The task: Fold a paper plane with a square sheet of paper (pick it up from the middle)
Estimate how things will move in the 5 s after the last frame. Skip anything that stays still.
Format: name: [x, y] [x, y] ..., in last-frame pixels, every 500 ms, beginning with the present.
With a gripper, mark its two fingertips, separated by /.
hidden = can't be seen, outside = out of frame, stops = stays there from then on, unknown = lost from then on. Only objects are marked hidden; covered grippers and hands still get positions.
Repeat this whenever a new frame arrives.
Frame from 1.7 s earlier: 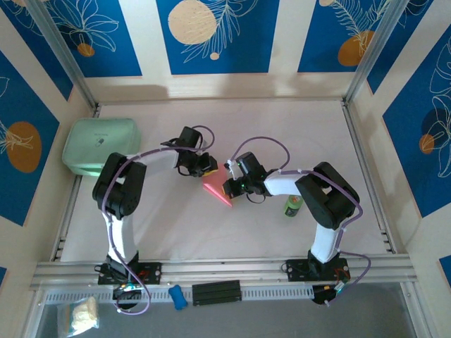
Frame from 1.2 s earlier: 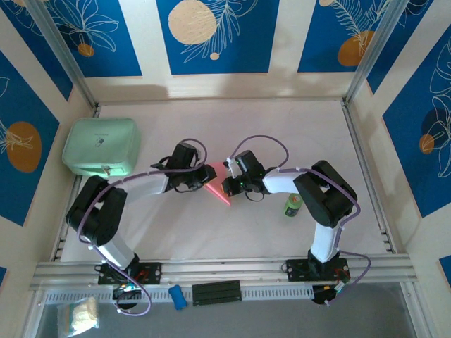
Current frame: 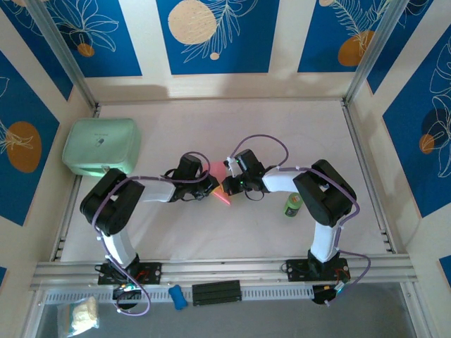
robot's left gripper: [218, 187]/[219, 186] [218, 187]/[219, 186] [217, 187]/[219, 186] [208, 173]/[211, 171] [209, 175]/[211, 173] [209, 174]/[211, 173] [211, 180]/[214, 178] [218, 187]/[219, 185] [216, 188]/[218, 187] stops
robot's right gripper: [225, 187]/[225, 187] [225, 186]/[225, 186] [225, 186]/[225, 186] [225, 186]/[225, 186] [225, 186]/[225, 186] [225, 186]/[225, 186] [226, 186]/[226, 186] [225, 186]/[225, 186] [225, 186]/[225, 186] [225, 185]/[225, 185] [229, 179]/[234, 180]

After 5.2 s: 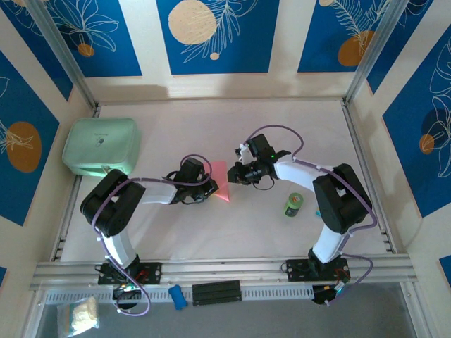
robot's right gripper: [228, 180]/[231, 181] [223, 195]/[224, 195] [223, 197]/[224, 197] [225, 199]/[225, 199] [225, 199]/[226, 199] [227, 201]/[227, 202] [234, 207]/[235, 207] [226, 196]/[226, 196] [227, 201]/[227, 201] stops

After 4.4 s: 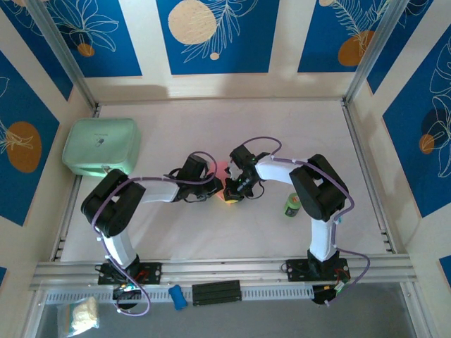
robot's left gripper: [221, 189]/[223, 188] [217, 191]/[219, 191] [203, 185]/[204, 184] [199, 172]/[201, 172] [212, 188]/[213, 188] [211, 189]/[212, 188] [211, 188]/[212, 188] [211, 188]/[212, 188] [212, 189]/[212, 189] [210, 180]/[216, 177] [195, 186]/[205, 178]
robot's right gripper: [228, 201]/[228, 201] [228, 201]/[228, 201] [228, 201]/[228, 201] [228, 201]/[228, 201] [228, 200]/[228, 200] [222, 188]/[222, 188] [220, 195]/[220, 195] [219, 193]/[219, 193] [230, 196]/[230, 196] [234, 189]/[236, 189] [223, 184]/[227, 184]

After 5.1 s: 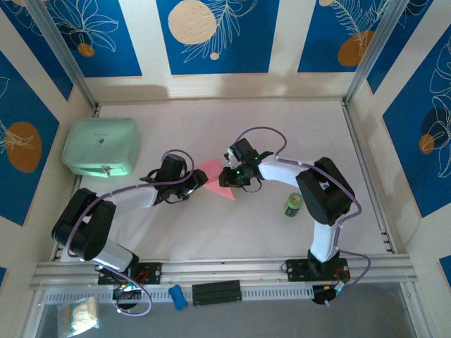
robot's left gripper: [195, 188]/[205, 180] [203, 184]/[208, 179] [202, 188]/[208, 181] [205, 186]/[208, 182] [208, 181]/[211, 178] [210, 179]/[210, 179] [210, 177]/[210, 177] [209, 176]/[210, 176] [190, 170]/[195, 163] [188, 182]/[193, 176] [198, 185]/[201, 182]

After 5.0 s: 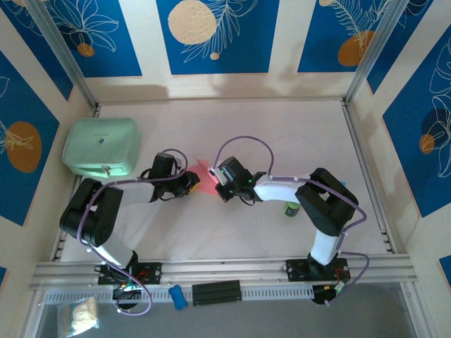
robot's left gripper: [198, 185]/[201, 182] [201, 186]/[202, 184] [201, 186]/[202, 185] [201, 186]/[202, 185] [201, 183]/[203, 180] [201, 184]/[202, 183] [207, 183]/[208, 182] stops
robot's right gripper: [221, 187]/[222, 186] [217, 189]/[219, 188] [216, 191]/[217, 190] [215, 191]/[217, 190] [215, 191]/[216, 191] [215, 191]/[216, 190] [218, 193]/[219, 193] [218, 194]/[220, 194] [218, 195]/[221, 195] stops

